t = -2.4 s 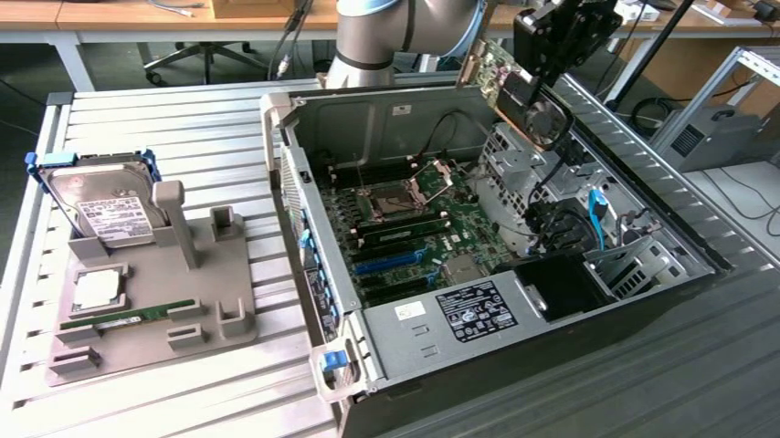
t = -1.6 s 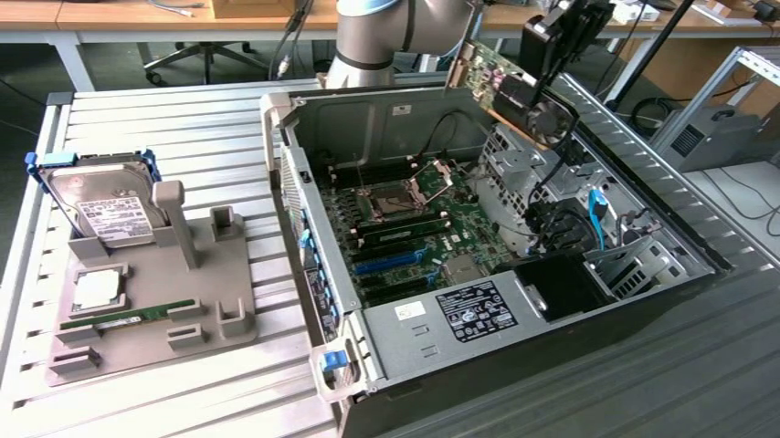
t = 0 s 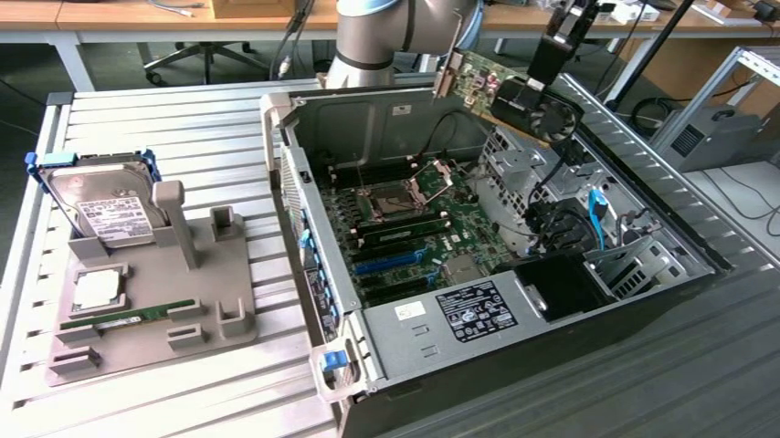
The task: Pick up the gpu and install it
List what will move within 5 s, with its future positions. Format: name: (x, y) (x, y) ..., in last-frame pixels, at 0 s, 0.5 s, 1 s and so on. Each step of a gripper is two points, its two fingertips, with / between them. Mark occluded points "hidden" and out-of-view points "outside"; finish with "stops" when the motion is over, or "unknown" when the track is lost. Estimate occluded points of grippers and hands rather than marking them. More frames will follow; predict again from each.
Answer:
graphics card: (508, 96) (507, 98) (506, 101) (504, 103) (503, 106) (503, 108) (502, 111) stops

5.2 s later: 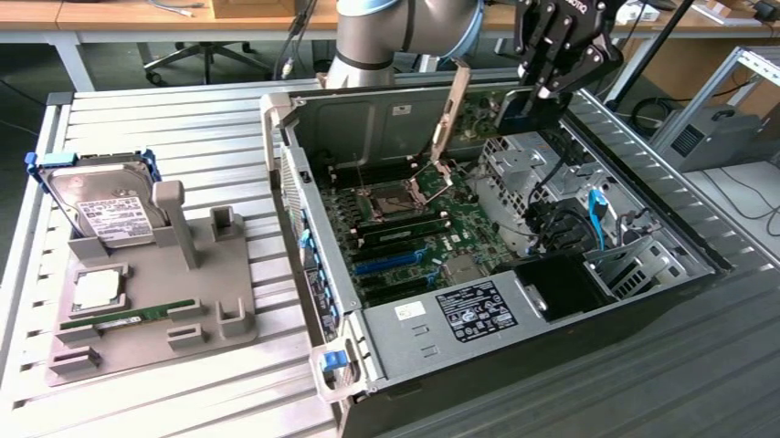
graphics card: (500, 114) (498, 114) (497, 114) (495, 115) (489, 115) (483, 116) (477, 117) (470, 118) stops
gripper: (524, 95)/(533, 104) (524, 95)/(532, 105) (524, 95)/(532, 105) (522, 95)/(530, 105) (514, 96)/(522, 106) (507, 97)/(515, 107) (500, 98)/(508, 108) (494, 98)/(502, 108) stops

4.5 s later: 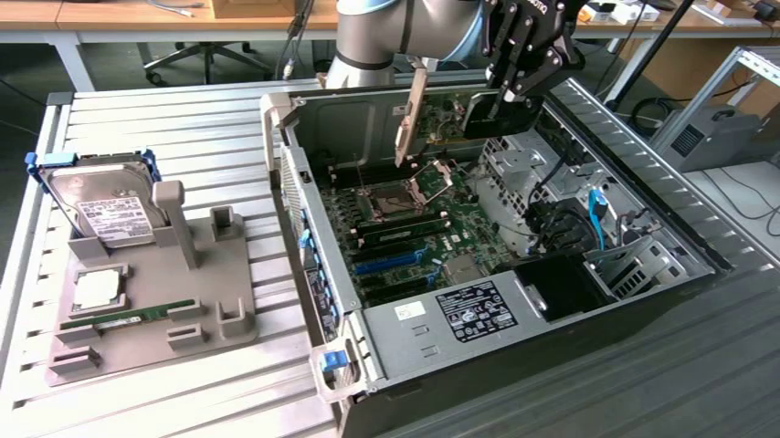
graphics card: (467, 118) (466, 118) (463, 118) (455, 120) (449, 121) (446, 124) (444, 128) (443, 130) stops
gripper: (491, 99)/(499, 109) (491, 99)/(499, 109) (487, 99)/(495, 109) (480, 100)/(487, 110) (474, 100)/(482, 111) (472, 103)/(480, 113) (471, 106)/(478, 116) (469, 110)/(476, 120) stops

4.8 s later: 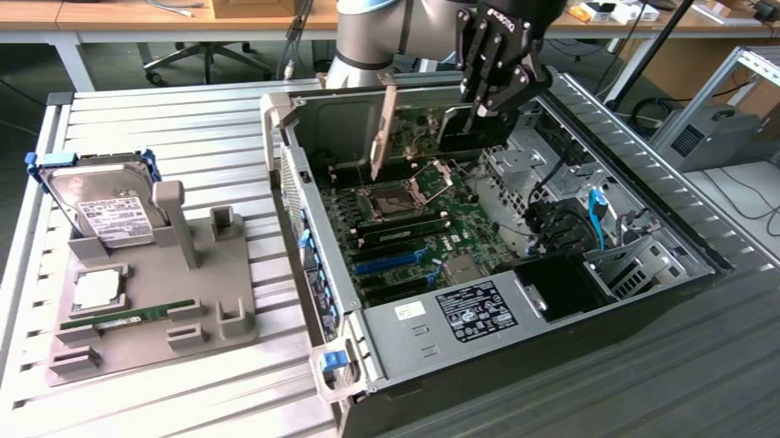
graphics card: (441, 134) (439, 134) (438, 134) (436, 133) (435, 133) (433, 133) (433, 134) (433, 134) (432, 138) (431, 143) (429, 148)
gripper: (466, 113)/(474, 123) (463, 113)/(470, 123) (463, 113)/(470, 123) (462, 112)/(469, 123) (460, 112)/(466, 122) (459, 112)/(466, 122) (458, 113)/(465, 124) (457, 114)/(464, 125) (456, 118)/(463, 128) (455, 122)/(462, 132) (453, 127)/(460, 137)

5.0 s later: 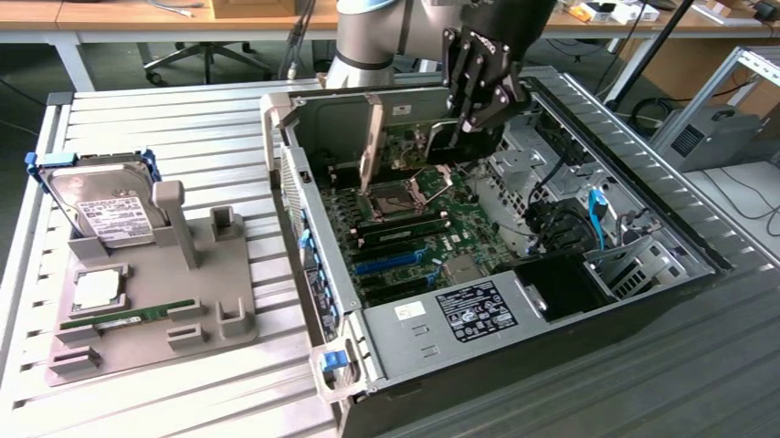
graphics card: (429, 148) (428, 150) (428, 152) (429, 154) (430, 159) (429, 164) (428, 170) (426, 176) (423, 184) (421, 192) (420, 196)
gripper: (453, 127)/(460, 137) (452, 130)/(459, 140) (452, 131)/(459, 141) (454, 133)/(461, 144) (455, 136)/(461, 146) (453, 143)/(459, 153) (451, 148)/(457, 159) (449, 155)/(455, 165) (445, 164)/(452, 174) (443, 170)/(449, 181) (442, 174)/(448, 184)

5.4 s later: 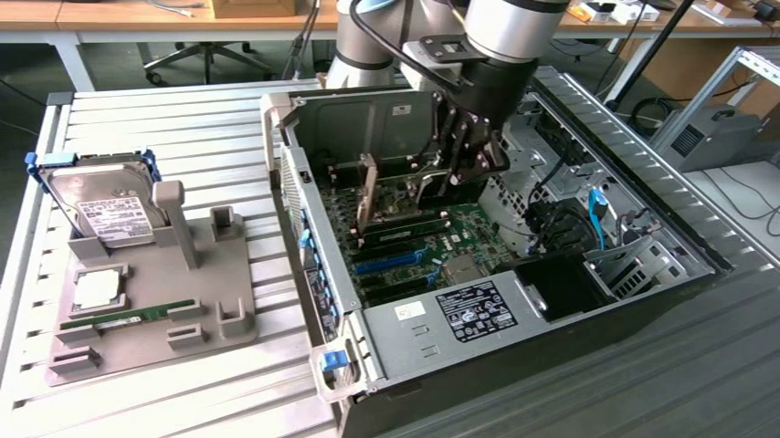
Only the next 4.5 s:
graphics card: (420, 198) (423, 203) (423, 208) (422, 213) (420, 218) (418, 221) (415, 224) (413, 226) (411, 227) (407, 230)
gripper: (443, 176)/(449, 186) (446, 182)/(452, 193) (446, 187)/(452, 197) (444, 192)/(449, 202) (441, 196)/(447, 207) (438, 200)/(444, 211) (435, 203)/(441, 214) (434, 205)/(439, 216) (431, 206)/(437, 217) (427, 209)/(432, 220)

